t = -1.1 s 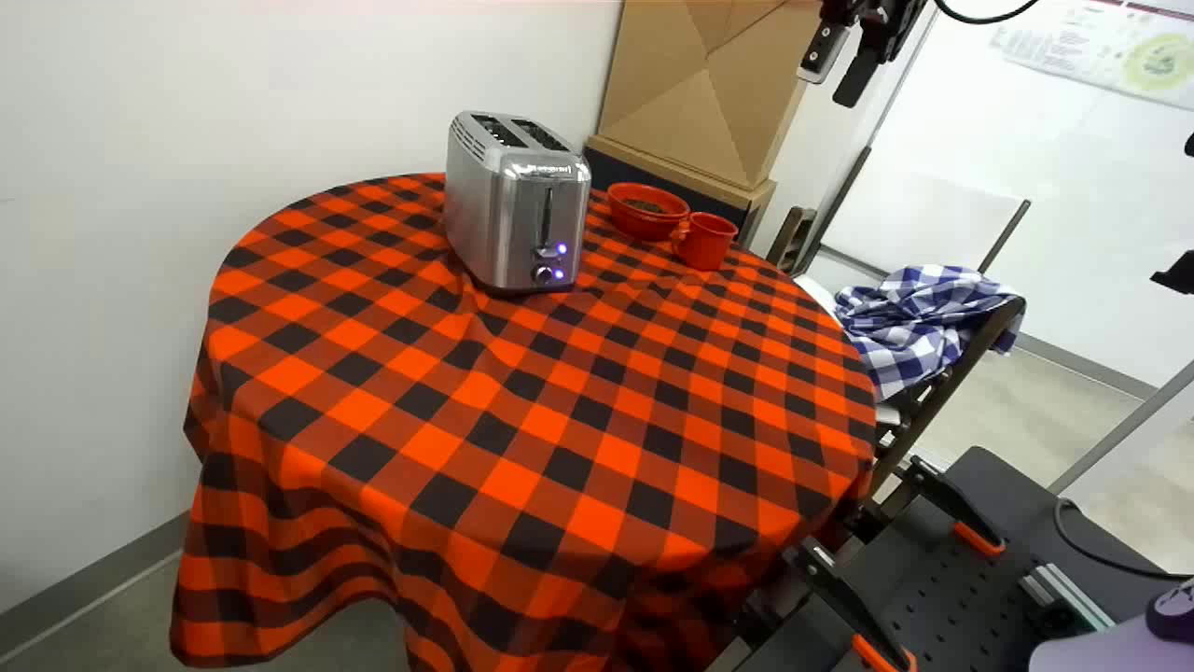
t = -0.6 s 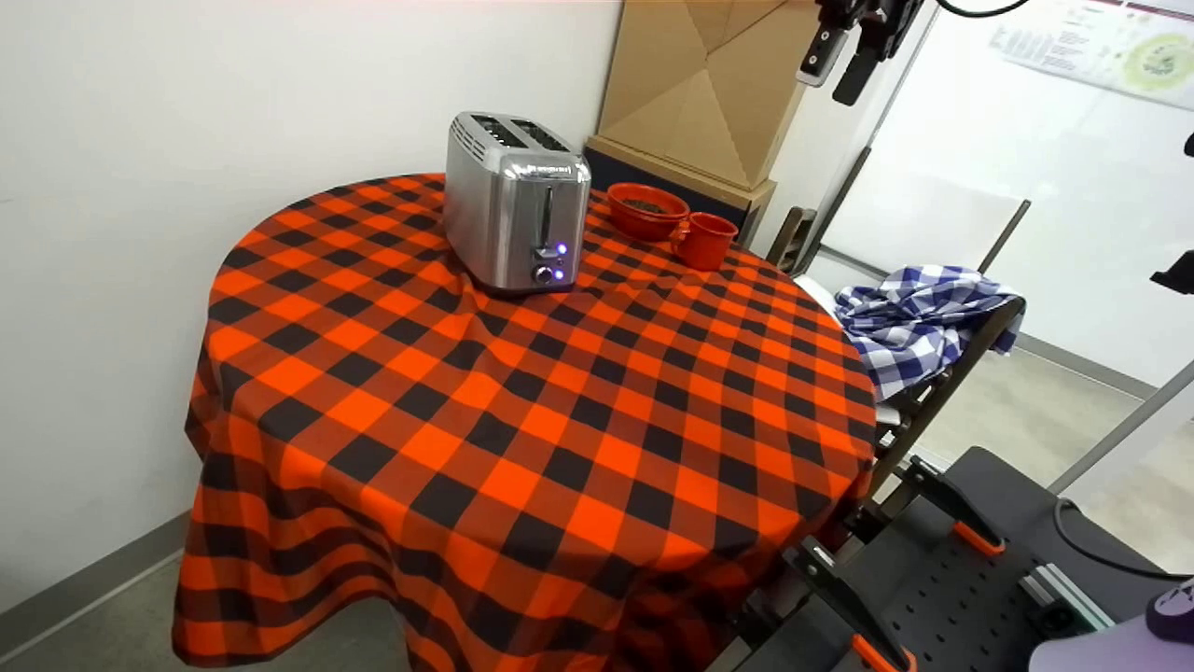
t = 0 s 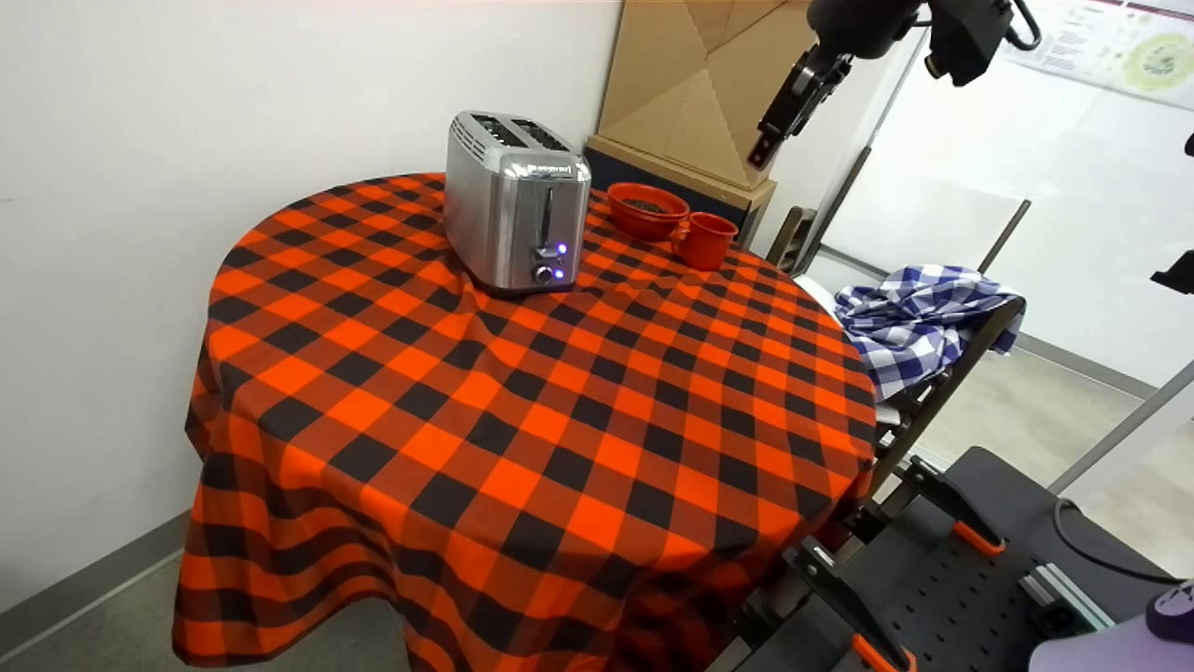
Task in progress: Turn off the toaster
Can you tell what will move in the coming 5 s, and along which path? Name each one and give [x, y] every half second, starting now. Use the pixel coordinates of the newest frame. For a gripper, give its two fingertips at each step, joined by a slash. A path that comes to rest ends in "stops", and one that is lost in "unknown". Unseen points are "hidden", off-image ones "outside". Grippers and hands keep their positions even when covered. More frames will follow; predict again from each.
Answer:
toaster lever: [547, 252] [547, 252] [547, 252] [547, 252] [547, 252] [547, 252] [547, 245] [548, 229] [548, 212] stops
gripper: [785, 129]/[753, 162] [762, 122]/[721, 147] [756, 190]/[714, 201] [670, 250]/[629, 257] [624, 256]/[582, 262] [613, 259]/[572, 263] [601, 283]/[559, 284] [604, 282]/[561, 283] [594, 279]/[552, 281] [583, 286]/[537, 273] [612, 305]/[557, 297]

